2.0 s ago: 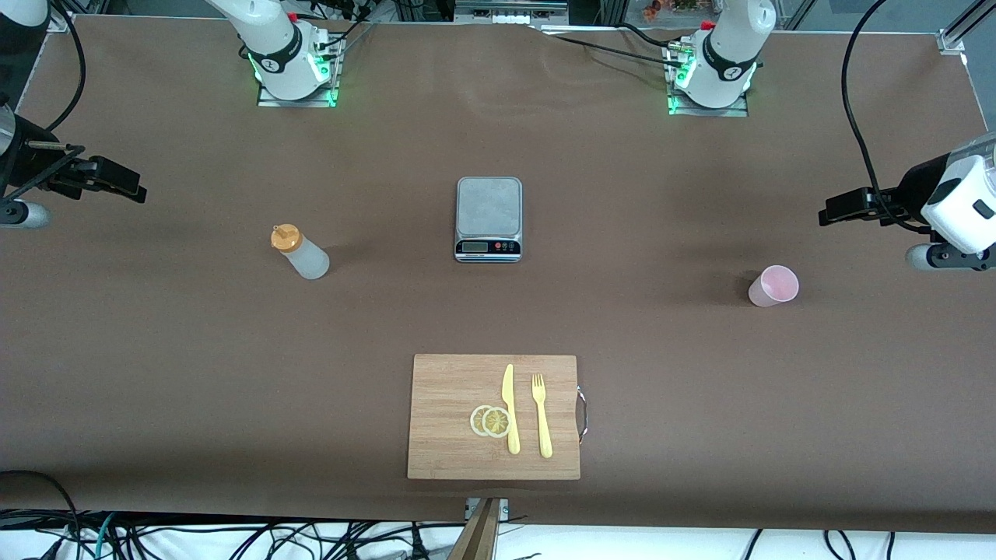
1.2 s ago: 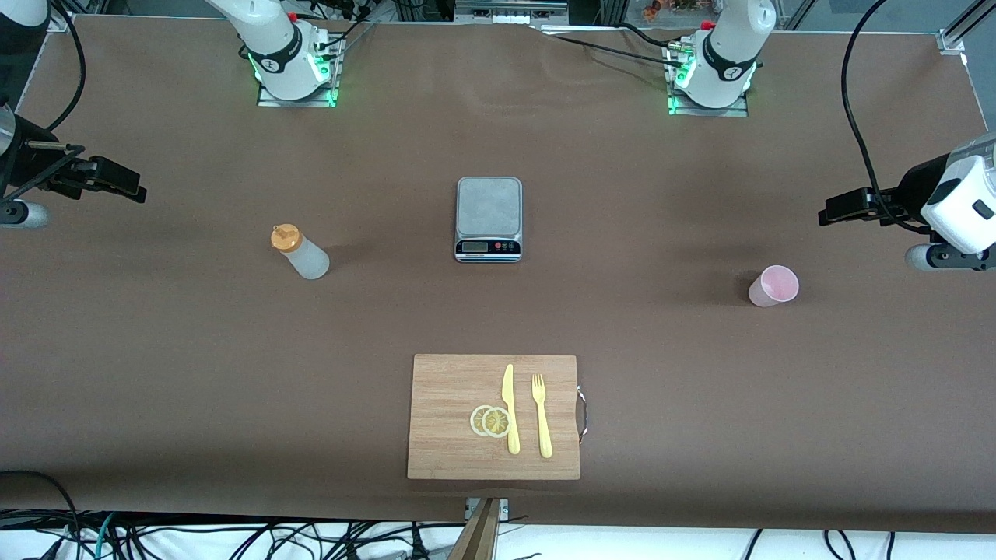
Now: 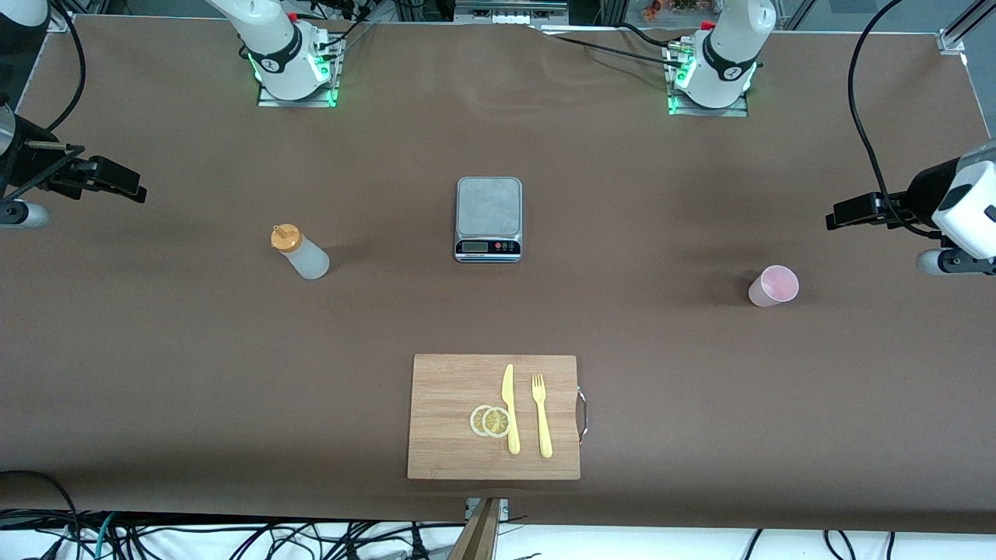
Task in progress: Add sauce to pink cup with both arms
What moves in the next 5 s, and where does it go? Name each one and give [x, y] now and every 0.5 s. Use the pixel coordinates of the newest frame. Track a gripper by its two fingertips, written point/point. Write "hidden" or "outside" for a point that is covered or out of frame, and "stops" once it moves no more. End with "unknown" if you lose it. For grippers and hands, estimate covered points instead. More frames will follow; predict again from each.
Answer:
pink cup: [773, 286] [773, 286] [773, 286] [773, 286] [773, 286] [773, 286] [773, 286] [762, 290] [752, 294] [725, 299] [639, 281]
robot's left gripper: [830, 223]/[885, 221] [844, 234]/[897, 231] [834, 260]/[886, 257] [805, 284]/[851, 283] [797, 287]/[839, 288] [787, 289]/[825, 291] [782, 285]/[816, 288] [791, 286]/[797, 287] [791, 290]/[792, 290] [745, 299]/[746, 299] [657, 280]/[659, 280]

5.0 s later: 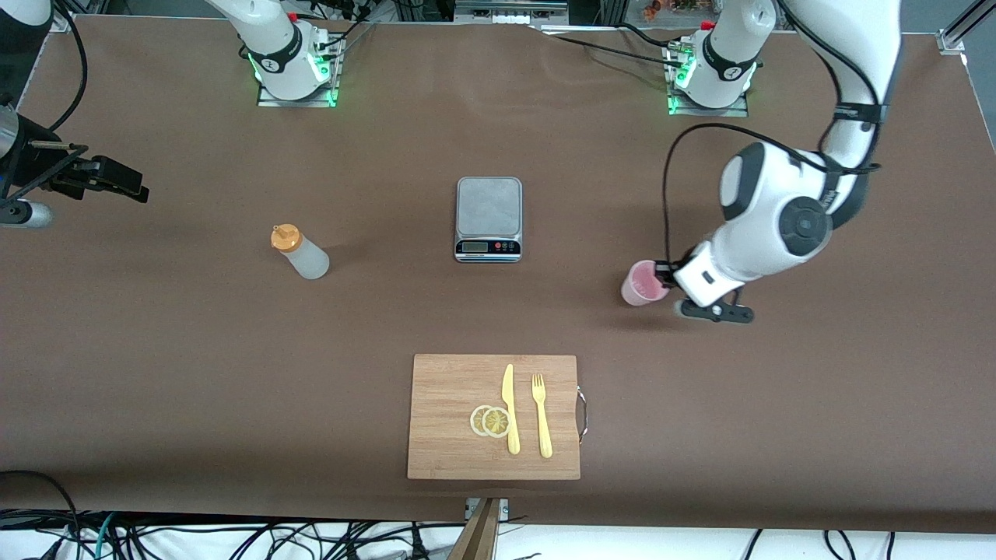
pink cup: [644, 283] [567, 249] [525, 224] [505, 214] [502, 210] stops
robot's left gripper: [663, 282]/[664, 282] [582, 244]/[584, 244] [542, 215]/[543, 215] [521, 205]/[523, 205] [516, 199]/[518, 199] [508, 198]/[526, 197] [495, 201]/[536, 195] [546, 221]/[595, 217] [672, 245]/[724, 241] [801, 233]/[856, 229] [835, 222]/[893, 222]
robot's right gripper: [84, 194]/[143, 197] [84, 194]/[143, 197] [84, 194]/[144, 197] [85, 194]/[144, 197] [85, 194]/[144, 197] [87, 194]/[146, 197] [89, 194]/[149, 196] [104, 186]/[162, 187] [122, 210]/[173, 187] [176, 244]/[202, 206] [235, 268]/[242, 226]

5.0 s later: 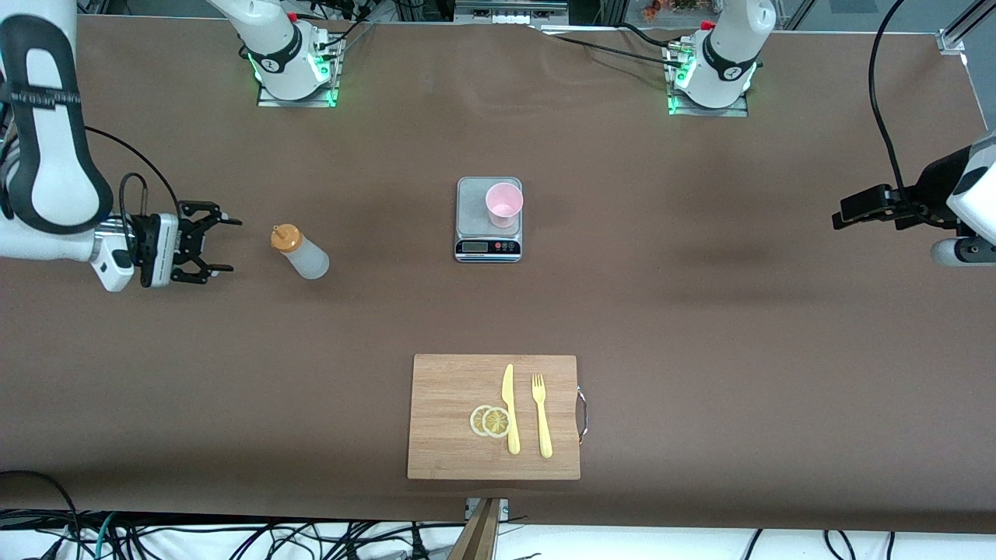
sauce bottle with orange cap: [302, 254] [302, 254] [302, 254] [308, 257] [324, 251] [358, 230] [408, 215] [430, 193] [441, 183] stops
robot's right gripper: [231, 266]/[239, 224] [276, 281]/[278, 240] [301, 270]/[298, 231] [311, 263]/[308, 242] [337, 258]/[332, 240] [366, 238]/[362, 218] [401, 224]/[403, 208] [424, 206]/[428, 191] [438, 194]/[443, 182] stops

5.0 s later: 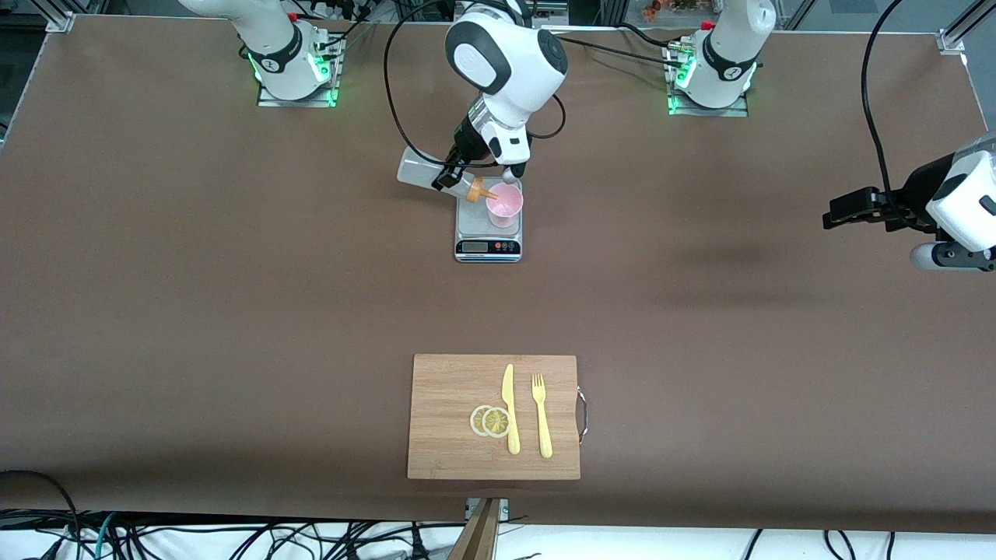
sauce bottle with orange cap: [440, 176] [442, 169] [446, 182] [426, 192] [399, 210] [353, 227] [332, 244] [316, 252] [307, 253] stops
robot's right gripper: [435, 188]/[440, 177] [438, 179]/[444, 168] [443, 194]/[449, 183] [426, 203]/[432, 189] [396, 222]/[399, 206] [360, 235]/[360, 219] [342, 248]/[339, 234] [326, 262]/[320, 241] [290, 275]/[278, 236] [235, 273]/[226, 229] [198, 281]/[209, 236]

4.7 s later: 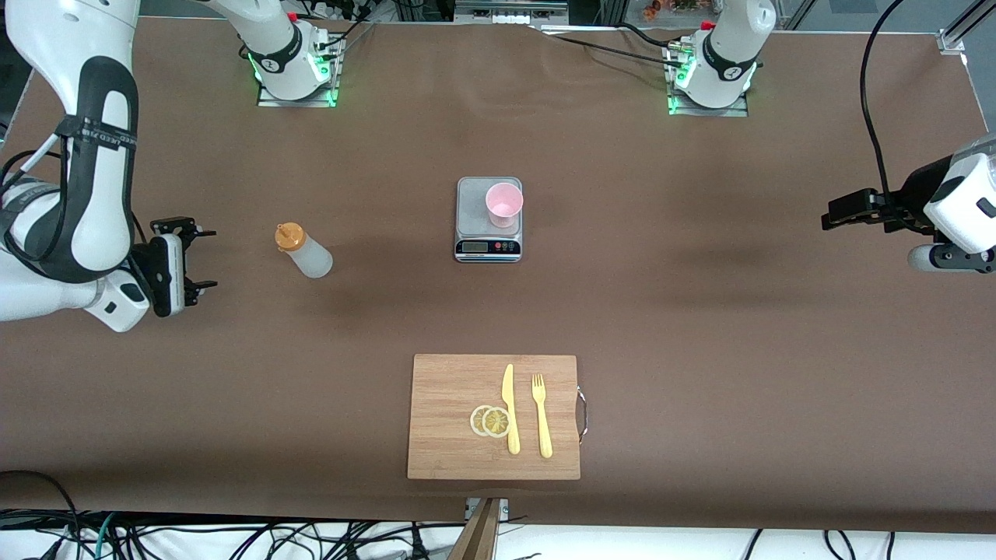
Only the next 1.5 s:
robot's right gripper: [214, 280]/[212, 234] [184, 277]/[206, 233] [140, 243]/[189, 216] [129, 209]/[185, 204]

